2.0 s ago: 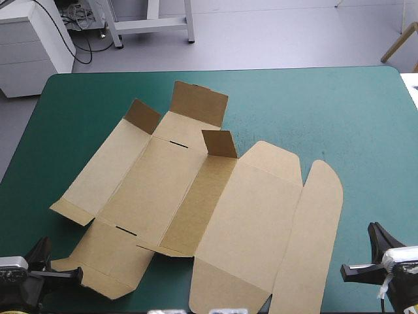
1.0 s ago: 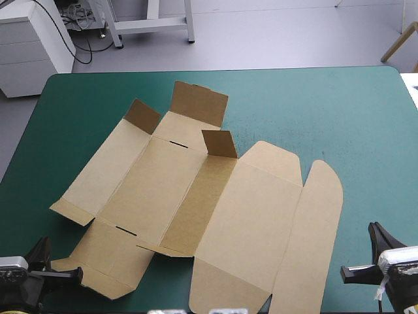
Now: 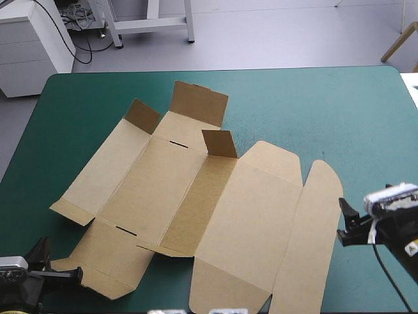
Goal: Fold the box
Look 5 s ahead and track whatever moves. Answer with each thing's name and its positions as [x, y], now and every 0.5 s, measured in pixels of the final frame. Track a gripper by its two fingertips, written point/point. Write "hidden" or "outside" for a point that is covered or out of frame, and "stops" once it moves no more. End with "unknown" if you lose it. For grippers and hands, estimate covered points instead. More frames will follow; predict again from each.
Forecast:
right gripper: [341, 198]/[388, 185] [300, 181]/[335, 167] [259, 163]/[282, 148] [217, 145]/[229, 130] [216, 147]/[222, 141] [214, 147]/[217, 143] [212, 147]/[213, 143] [211, 146]/[212, 143] [211, 145]/[212, 142] [212, 148]/[212, 139] [207, 146]/[210, 129]

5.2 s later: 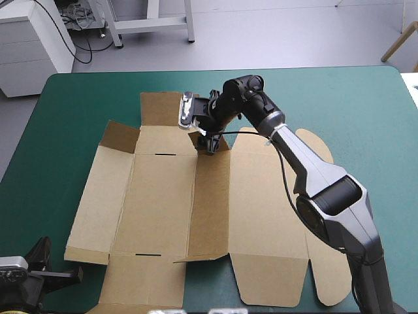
brown cardboard box: [208, 205] [208, 205] [208, 205] [208, 205] [208, 205] [208, 205] [208, 205] [209, 205] [211, 205] [217, 205] [213, 204]
left gripper: [44, 237]/[48, 237] [28, 240]/[62, 235] [22, 235]/[74, 229] [30, 212]/[80, 208] [38, 174]/[81, 174] [53, 186]/[86, 178] [58, 196]/[87, 184] [86, 209]/[112, 200] [104, 207]/[127, 198] [114, 204]/[117, 202] [115, 186]/[118, 184]
right gripper: [206, 145]/[209, 126] [215, 120]/[234, 104] [238, 112]/[268, 98] [278, 139]/[312, 123] [307, 183]/[344, 167] [327, 206]/[367, 191] [337, 219]/[379, 205] [340, 221]/[383, 207] stops

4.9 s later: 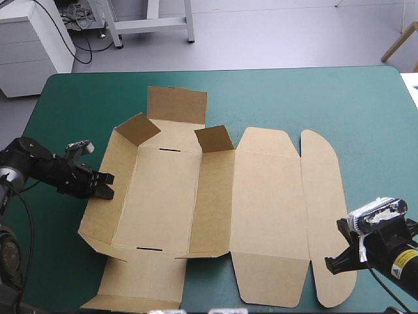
brown cardboard box: [214, 202] [212, 208] [224, 202] [230, 214] [235, 221] [238, 226] [237, 227] [236, 227] [235, 227] [234, 227] [231, 227]
left gripper: [110, 198]/[114, 195] [135, 144]/[137, 144] [177, 128]/[178, 126] [203, 128]/[204, 125] [209, 140]/[209, 136] [213, 151]/[213, 147] [214, 156]/[214, 152] stops
right gripper: [340, 221]/[383, 207] [340, 221]/[383, 207] [340, 221]/[383, 207] [340, 223]/[384, 208] [340, 223]/[384, 209] [332, 225]/[376, 212] [324, 192]/[367, 181] [323, 156]/[357, 149] [319, 153]/[340, 149] [315, 151]/[323, 149] [314, 168]/[318, 166]

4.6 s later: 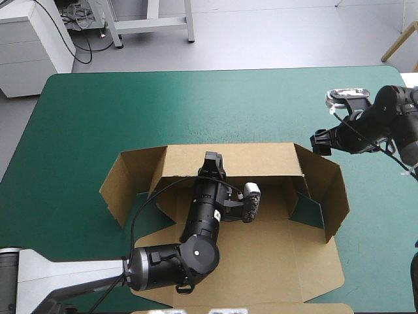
brown cardboard box: [234, 227] [231, 227] [228, 227] [227, 226] [227, 226] [222, 227] [218, 227] [215, 227] [215, 224] [224, 214] [228, 213]
left gripper: [213, 156]/[213, 152] [213, 156]/[213, 152] [212, 156]/[212, 152] [212, 156]/[212, 152] [212, 156]/[212, 152] [209, 155]/[209, 151] [210, 158]/[211, 149] [212, 162]/[213, 147] [215, 168]/[218, 147] [228, 183]/[232, 161] [216, 175]/[214, 154]
right gripper: [314, 150]/[318, 148] [315, 175]/[318, 173] [307, 195]/[310, 193] [286, 207]/[289, 205] [273, 201]/[277, 199] [275, 193]/[279, 191] [275, 187]/[279, 185] [274, 181]/[278, 179] [273, 173]/[278, 171] [274, 155]/[279, 153] [276, 152]/[280, 151]

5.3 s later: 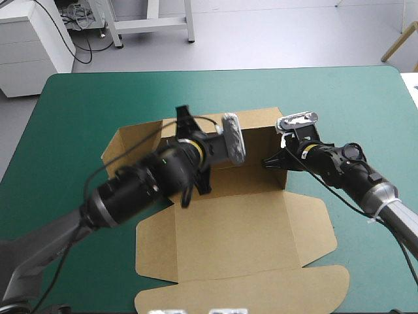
brown cardboard box: [228, 213] [228, 213] [229, 218] [230, 222] [229, 224] [231, 218] stops
left gripper: [200, 157]/[189, 127] [97, 114]/[124, 114] [82, 131]/[100, 131] [69, 150]/[78, 148] [60, 162]/[64, 160] stops
right gripper: [276, 152]/[280, 151] [276, 152]/[280, 151] [281, 160]/[286, 159] [287, 167]/[292, 166] [290, 172]/[295, 171] [285, 167]/[292, 166] [277, 169]/[294, 167] [279, 147]/[286, 146] [297, 150]/[303, 150] [283, 155]/[300, 153] [272, 162]/[296, 159]

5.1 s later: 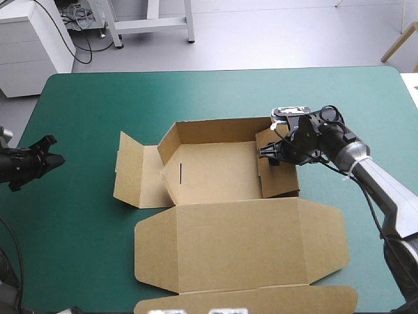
brown cardboard box: [233, 215] [232, 215] [238, 207] [249, 194] [226, 191] [222, 182] [228, 179] [229, 179] [228, 183] stops
left gripper: [61, 162]/[65, 160] [61, 162]/[65, 160] [64, 162]/[67, 159] [67, 160]/[70, 158] [87, 156]/[89, 153] [129, 141]/[130, 138] [149, 137]/[149, 132] [159, 140]/[158, 135] [167, 143]/[168, 139] [170, 141]/[173, 138] [162, 136]/[165, 135]
right gripper: [271, 164]/[295, 162] [279, 164]/[291, 162] [294, 150]/[299, 149] [312, 129]/[317, 128] [295, 124]/[300, 123] [276, 115]/[282, 114] [275, 112]/[280, 110] [274, 112]/[279, 111] [268, 117]/[274, 116] stops

